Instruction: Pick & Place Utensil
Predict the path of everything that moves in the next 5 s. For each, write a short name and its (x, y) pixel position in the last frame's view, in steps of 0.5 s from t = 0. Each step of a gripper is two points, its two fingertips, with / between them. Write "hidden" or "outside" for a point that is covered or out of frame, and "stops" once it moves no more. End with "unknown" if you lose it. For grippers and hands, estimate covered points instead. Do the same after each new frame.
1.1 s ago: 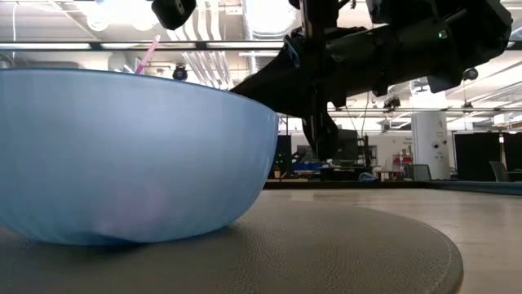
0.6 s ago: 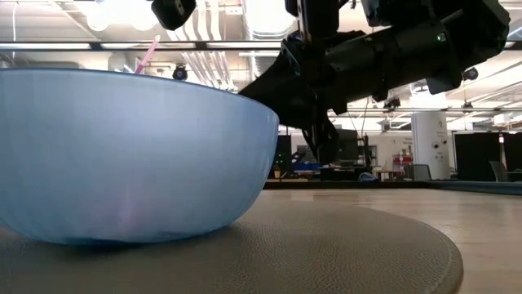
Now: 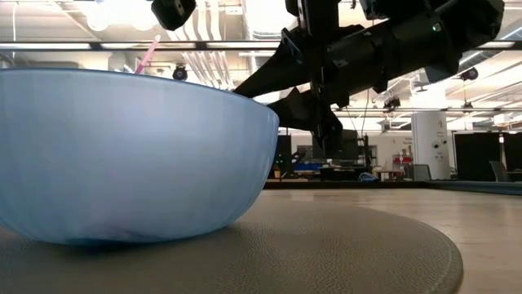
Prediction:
dark fork: (155, 184) (126, 194) stops
robot's left gripper: outside outside outside outside outside outside (69, 12)/(69, 12) (64, 13)/(64, 13) (74, 23)/(74, 23) (79, 24)/(79, 24) (79, 26)/(79, 26)
robot's right gripper: (234, 96)/(243, 116) (251, 55)/(258, 78) outside outside outside (422, 7)/(422, 7) (433, 28)/(433, 28) (429, 48)/(429, 49) (428, 53)/(428, 53) stops

